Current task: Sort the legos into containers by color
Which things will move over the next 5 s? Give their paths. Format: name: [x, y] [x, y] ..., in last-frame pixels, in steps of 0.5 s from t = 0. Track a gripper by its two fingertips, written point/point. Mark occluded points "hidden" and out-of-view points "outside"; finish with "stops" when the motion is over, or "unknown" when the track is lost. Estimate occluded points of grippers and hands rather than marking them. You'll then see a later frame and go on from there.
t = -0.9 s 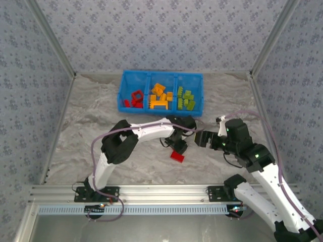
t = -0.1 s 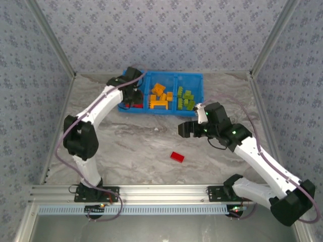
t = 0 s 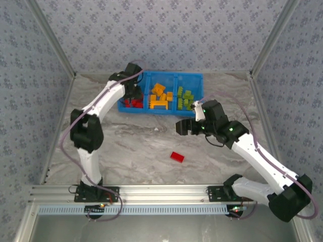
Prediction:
flat red rectangular lego brick: [177, 157] [177, 157] [177, 157] [177, 157] [177, 157] [177, 157] [177, 155] [151, 123] [137, 96] [137, 90] [133, 91]
small red square lego brick: [134, 101] [134, 100] [127, 99] [128, 100] [128, 100] [128, 100] [128, 100] hidden [128, 100] stops
robot's left gripper: [130, 97]/[137, 97] [127, 94]/[133, 94] [125, 95]/[135, 95] [148, 131]/[162, 129] [157, 161]/[168, 151] [173, 163]/[179, 152] [175, 160]/[178, 155] [149, 130]/[152, 126] [132, 92]/[136, 89] [133, 86]/[137, 84] [130, 87]/[139, 83]
robot's right gripper: [177, 127]/[191, 124] [174, 121]/[188, 119] [175, 116]/[189, 115] [187, 119]/[202, 117] [189, 127]/[204, 125] [192, 133]/[207, 132] [194, 142]/[207, 142] [187, 134]/[200, 134] [172, 111]/[186, 110] [175, 105]/[189, 105] [179, 106]/[193, 106]

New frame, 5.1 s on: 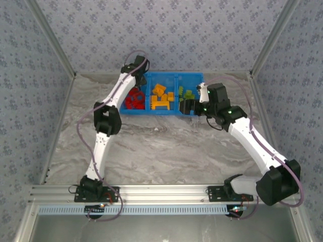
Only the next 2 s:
robot's left gripper: [130, 86]/[139, 82] [95, 82]/[114, 73] [81, 133]/[100, 129] [89, 129]/[106, 126] [91, 120]/[108, 118]
robot's right gripper: [181, 106]/[196, 106] [218, 97]/[238, 104] [221, 125]/[239, 130] [217, 116]/[234, 118] [216, 119]/[233, 120]

